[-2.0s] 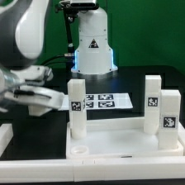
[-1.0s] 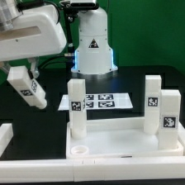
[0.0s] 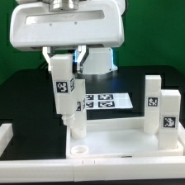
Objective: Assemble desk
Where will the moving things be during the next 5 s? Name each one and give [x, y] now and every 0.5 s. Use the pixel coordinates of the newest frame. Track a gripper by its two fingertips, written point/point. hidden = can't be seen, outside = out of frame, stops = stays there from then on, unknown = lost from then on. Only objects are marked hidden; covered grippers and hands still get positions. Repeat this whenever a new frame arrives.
white desk leg: [64, 88] [78, 101] [79, 111] [75, 115] [76, 117] [78, 117] [78, 121] [80, 122] [80, 122] stops
gripper: [58, 72]/[73, 72] [75, 83]/[91, 83] [73, 96]/[89, 96] [68, 99]/[84, 100] [70, 100]/[86, 101] [72, 99]/[88, 99] [71, 104]/[88, 105] [65, 105]/[94, 107] [55, 104]/[92, 105] [64, 105]/[101, 104] [74, 105]/[89, 105]

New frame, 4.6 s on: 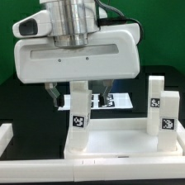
white desk top with legs: [123, 138] [126, 138] [127, 138] [127, 138] [127, 138] [127, 138] [127, 138] [127, 138] [127, 138] [128, 138] [128, 139]
gripper: [63, 105]/[100, 104] [74, 105]/[89, 105] [79, 104]/[87, 108] [80, 106]/[82, 111] [72, 104]/[98, 110] [58, 107]/[97, 104] [69, 107]/[86, 106] [70, 105]/[80, 108] [74, 104]/[79, 108] [77, 104]/[72, 109] [82, 101]/[97, 111]

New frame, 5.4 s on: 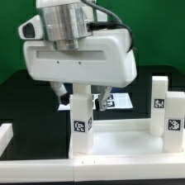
gripper: [69, 103]/[98, 108] [68, 105]/[89, 106] [75, 104]/[83, 107] [79, 105]/[79, 110] [83, 105]/[72, 111] [85, 102]/[77, 114] [80, 100]/[84, 112] [80, 101]/[87, 113] [67, 107]/[96, 114] [75, 109]/[86, 113] [77, 108]/[77, 114]

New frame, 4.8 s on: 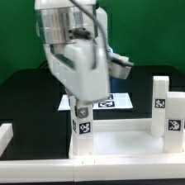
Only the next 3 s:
gripper: [76, 108]/[81, 114] [79, 108]/[76, 114] [82, 108]/[72, 114] [87, 106]/[80, 119] [81, 107]/[88, 118] [73, 109]/[93, 115] [79, 109]/[84, 114]

